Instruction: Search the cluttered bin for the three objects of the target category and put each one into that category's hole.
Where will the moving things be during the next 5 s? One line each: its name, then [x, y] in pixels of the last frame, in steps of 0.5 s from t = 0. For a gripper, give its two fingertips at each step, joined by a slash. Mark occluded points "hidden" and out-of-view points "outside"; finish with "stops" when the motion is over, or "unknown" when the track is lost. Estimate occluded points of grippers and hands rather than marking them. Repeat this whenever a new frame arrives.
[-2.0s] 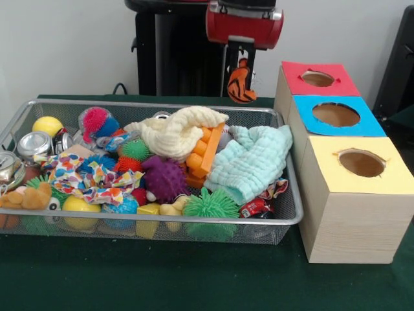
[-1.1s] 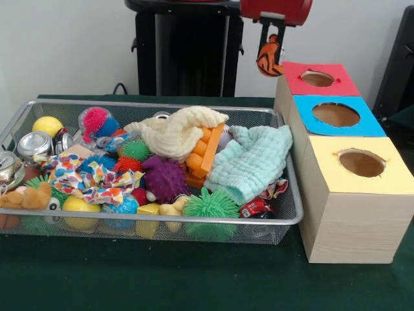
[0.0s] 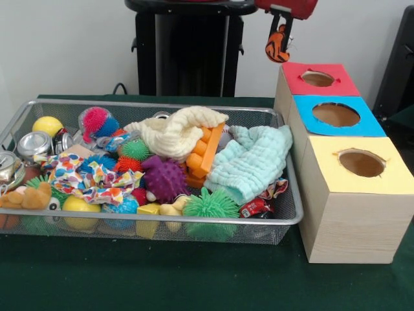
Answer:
orange striped plush tiger: [278, 45] [287, 47] [294, 49] [301, 62] [308, 66] [310, 67] [311, 68] [313, 69] [314, 69] [316, 69] [320, 67]
gripper: [272, 50]/[272, 50] [281, 51]/[281, 51] [289, 52]/[288, 52] [296, 65]/[296, 65] [304, 69]/[304, 69] [304, 70]/[304, 70] [313, 73]/[296, 67] [314, 77]/[295, 71] [314, 77]/[295, 71] [321, 68]/[302, 62] [331, 58]/[310, 52]

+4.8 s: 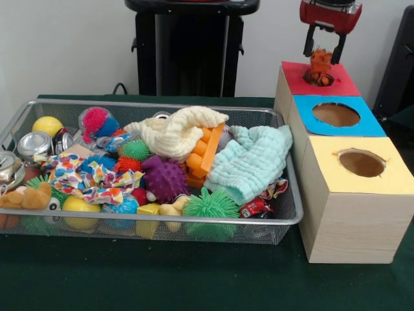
mint green cloth: [249, 162] [249, 162] [249, 162] [249, 162] [249, 162] [249, 163] [246, 166] [243, 171] stops
gripper: [325, 64]/[305, 58] [335, 56]/[314, 52] [338, 57]/[317, 53] [307, 75]/[286, 70] [276, 100]/[254, 93] [264, 135]/[242, 129] [252, 169]/[229, 162] [243, 181]/[220, 175] [238, 176]/[215, 170] [237, 163]/[213, 157] [234, 176]/[210, 170]

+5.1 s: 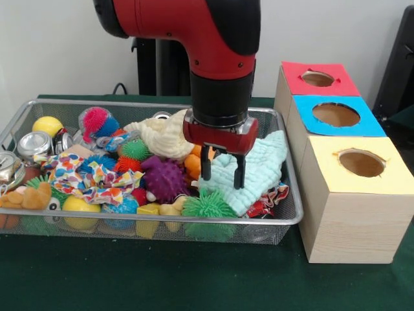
gripper: [230, 186]/[206, 181] [226, 193]/[202, 188] [220, 196]/[195, 191] [210, 199]/[185, 193] [206, 198]/[182, 192] [190, 197]/[166, 191] [175, 204]/[153, 198] [170, 212]/[149, 205] [170, 212]/[149, 205] [171, 212]/[151, 205] [177, 212]/[157, 205]

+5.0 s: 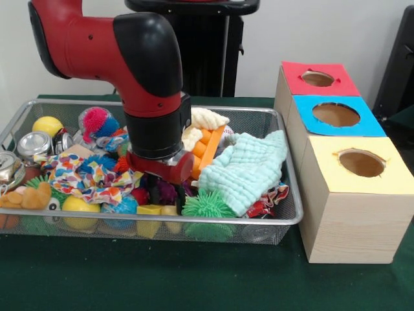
yellow plush duck: [173, 216] [176, 217] [181, 219] [184, 223] [187, 215] [200, 179] [219, 136] [241, 99] [264, 69] [268, 64] [289, 68]
mint green cloth: [243, 172] [244, 171] [246, 169] [246, 168] [247, 168] [250, 166] [248, 167] stops
gripper: [175, 212]/[156, 205] [180, 211]/[161, 205] [190, 214]/[172, 209] [186, 220]/[186, 220] [188, 212]/[188, 212] [199, 172]/[199, 172] [211, 127]/[211, 127] [233, 94]/[233, 94] [263, 60]/[263, 60] [266, 57]/[266, 57] [286, 61]/[286, 61]

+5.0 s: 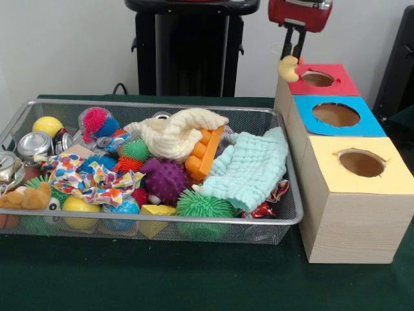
yellow plush duck: [289, 68] [305, 68] [302, 69] [302, 70] [304, 71] [306, 72] [309, 71] [312, 69] stops
gripper: [285, 61]/[285, 61] [301, 62]/[301, 62] [295, 65]/[295, 65] [297, 65]/[297, 65] [301, 65]/[301, 65] [305, 66]/[305, 66] [306, 66]/[306, 66] [313, 66]/[310, 65] [325, 69]/[305, 64] stops

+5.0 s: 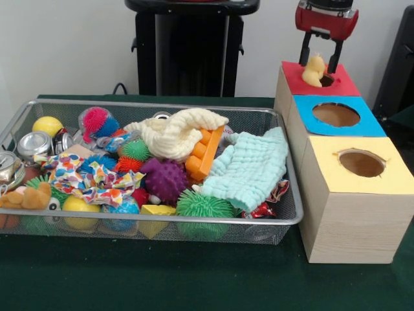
gripper: [323, 70]/[303, 65] [325, 69]/[303, 64] [328, 65]/[305, 60] [313, 63]/[313, 63] [305, 68]/[305, 68] [289, 76]/[289, 76] [283, 78]/[283, 78] [282, 78]/[282, 78] [283, 77]/[283, 77] [292, 76]/[292, 76] [294, 76]/[294, 76]

